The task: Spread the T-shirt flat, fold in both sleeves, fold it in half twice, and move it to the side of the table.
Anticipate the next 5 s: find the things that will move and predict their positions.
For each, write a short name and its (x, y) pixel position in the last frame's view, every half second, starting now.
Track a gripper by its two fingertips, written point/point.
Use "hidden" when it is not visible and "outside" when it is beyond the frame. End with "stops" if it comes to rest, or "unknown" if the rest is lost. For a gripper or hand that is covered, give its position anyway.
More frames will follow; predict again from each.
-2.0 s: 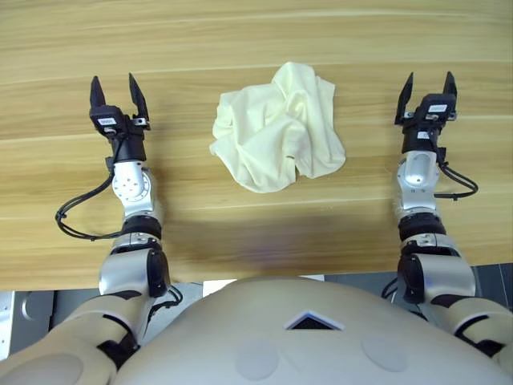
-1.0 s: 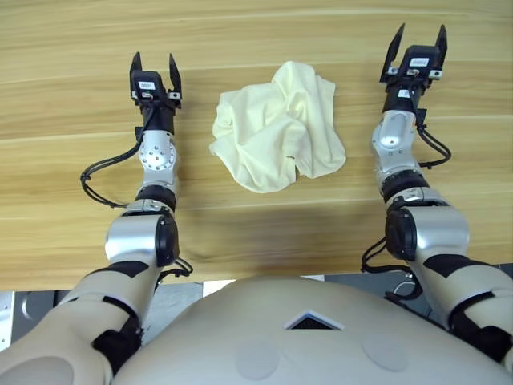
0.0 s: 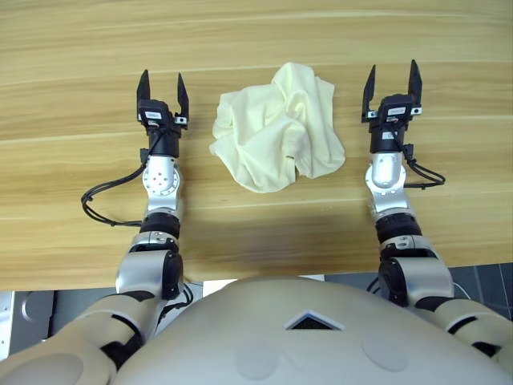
pale yellow T-shirt: (278, 130) (278, 130) (278, 130) (278, 130) (278, 130) (277, 130) (277, 126) (279, 113) (251, 23) (258, 59) (263, 100)
left gripper: (146, 70)/(180, 73) (204, 138)/(221, 157) (256, 182)/(258, 205) (249, 164)/(248, 190) (250, 159)/(248, 185) (252, 165)/(249, 178) (225, 144)/(224, 151) (142, 49)/(147, 53) outside (183, 93)/(184, 101) (185, 140)/(189, 153)
right gripper: (414, 59)/(374, 65) (389, 129)/(370, 148) (373, 153)/(365, 176) (345, 142)/(341, 165) (333, 144)/(332, 168) (326, 156)/(329, 167) (342, 137)/(344, 145) (416, 28)/(410, 33) outside (348, 103)/(345, 109) (348, 144)/(349, 152)

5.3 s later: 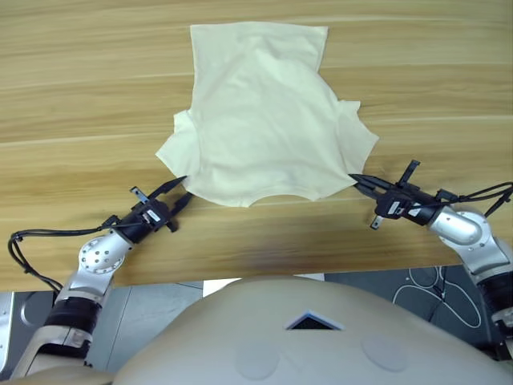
pale yellow T-shirt: (264, 120) (263, 120) (262, 121) (263, 126) (276, 131) (281, 134) (281, 136) (265, 144) (249, 151) (252, 149) (256, 149)
left gripper: (187, 176)/(193, 192) (202, 157)/(209, 174) (217, 138)/(224, 157) (228, 145)/(236, 164) (209, 122)/(222, 142) (205, 133)/(217, 152) (202, 145)/(212, 164) (175, 115)/(193, 137) (149, 85)/(173, 111) (211, 119)/(226, 143) (219, 126)/(232, 148)
right gripper: (349, 175)/(352, 184) (373, 140)/(369, 152) (397, 104)/(386, 120) (375, 111)/(368, 126) (387, 131)/(380, 144) (396, 118)/(386, 134) (391, 98)/(380, 116) (350, 73)/(343, 92) (309, 48)/(307, 68) (322, 63)/(317, 82) (325, 77)/(316, 94)

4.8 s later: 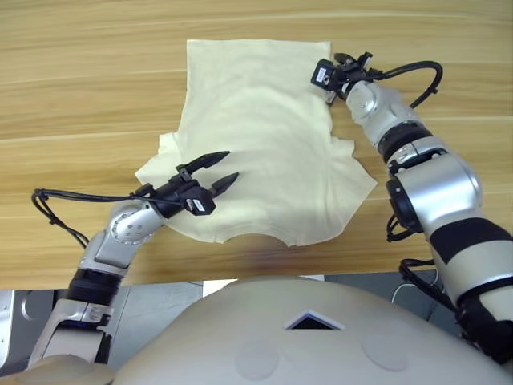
pale yellow T-shirt: (256, 146) (257, 154) (257, 170) (258, 168) (262, 159) (265, 157) (267, 162) (267, 161) (255, 151) (230, 132) (229, 129)
left gripper: (230, 152)/(239, 172) (203, 87)/(223, 111) (138, 39)/(169, 62) (164, 55)/(190, 76) (184, 64)/(207, 85) (190, 67)/(213, 88) (186, 63)/(209, 83) (232, 62)/(242, 85) (245, 72)/(245, 94) (204, 59)/(210, 80) outside
right gripper: (334, 55)/(325, 73) (311, 110)/(303, 124) (358, 121)/(349, 136) (340, 67)/(333, 84) (331, 72)/(325, 89) (333, 97)/(324, 112) (410, 87)/(389, 107) (369, 107)/(353, 128) (347, 92)/(329, 117) (313, 73)/(300, 96) (267, 38)/(261, 59)

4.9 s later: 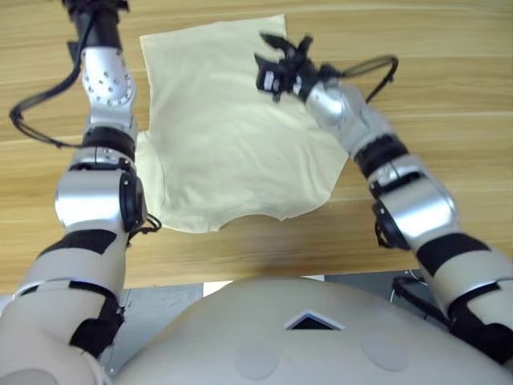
pale yellow T-shirt: (228, 129) (230, 130) (230, 130) (241, 126) (251, 122) (261, 118) stops
left gripper: outside (0, 26)/(33, 18) (35, 13)/(74, 14) (53, 20)/(90, 22) (70, 27)/(106, 31) (105, 84)/(132, 94) (152, 163)/(164, 180) (146, 160)/(154, 177) (152, 152)/(156, 167) (158, 144)/(158, 156) (175, 139)/(172, 147)
right gripper: (261, 34)/(255, 55) (293, 56)/(288, 76) (332, 55)/(323, 74) (325, 57)/(318, 75) (317, 58)/(313, 75) (369, 34)/(346, 44) (443, 0)/(395, 0) (452, 0)/(410, 1) (446, 0)/(408, 5) (440, 0)/(405, 8) (434, 0)/(403, 14)

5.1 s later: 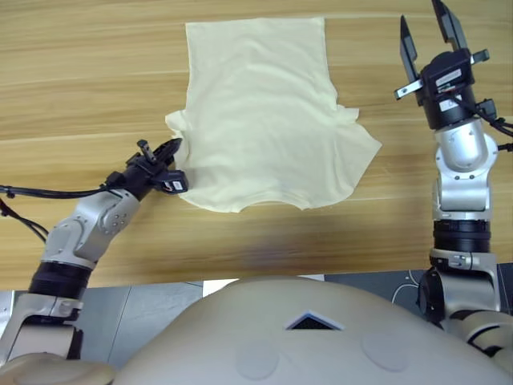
left gripper: (182, 139)/(179, 146) (201, 120)/(198, 127) (228, 130)/(224, 140) (238, 128)/(246, 140) (230, 111)/(240, 125) (223, 95)/(235, 109) (218, 84)/(232, 99) (227, 98)/(239, 112) (237, 112)/(247, 126) (249, 129)/(256, 141) (254, 132)/(261, 144)
right gripper: (433, 0)/(402, 15) (432, 3)/(402, 21) (430, 6)/(401, 23) (433, 135)/(422, 149) (411, 133)/(404, 149) (389, 131)/(386, 150) (369, 130)/(370, 149) (361, 131)/(364, 145) (348, 131)/(352, 141) (327, 130)/(332, 139) (315, 141)/(322, 152)

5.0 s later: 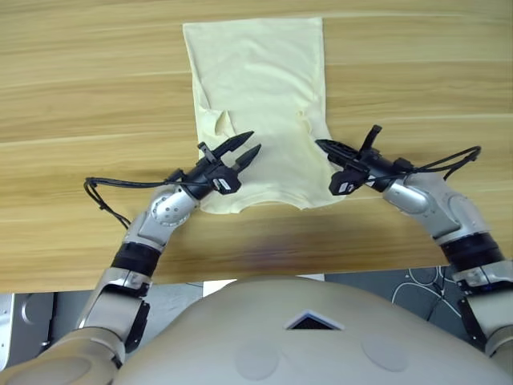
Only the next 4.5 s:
pale yellow T-shirt: (264, 115) (264, 115) (264, 117) (264, 117) (264, 117) (263, 125) (263, 139) (263, 107) (269, 79) (268, 79)
left gripper: (254, 132)/(261, 144) (220, 107)/(229, 122) (192, 193)/(195, 205) (206, 189)/(205, 203) (213, 193)/(210, 204) (213, 204)/(210, 210) (210, 216)/(207, 223) (207, 110)/(210, 119) (204, 34)/(208, 43) (188, 28)/(197, 46)
right gripper: (315, 141)/(322, 152) (301, 128)/(297, 151) (374, 160)/(370, 182) (346, 163)/(347, 187) (334, 169)/(339, 188) (334, 183)/(340, 195) (336, 197)/(342, 205) (333, 93)/(333, 103) (351, 2)/(348, 11) (344, 5)/(333, 23)

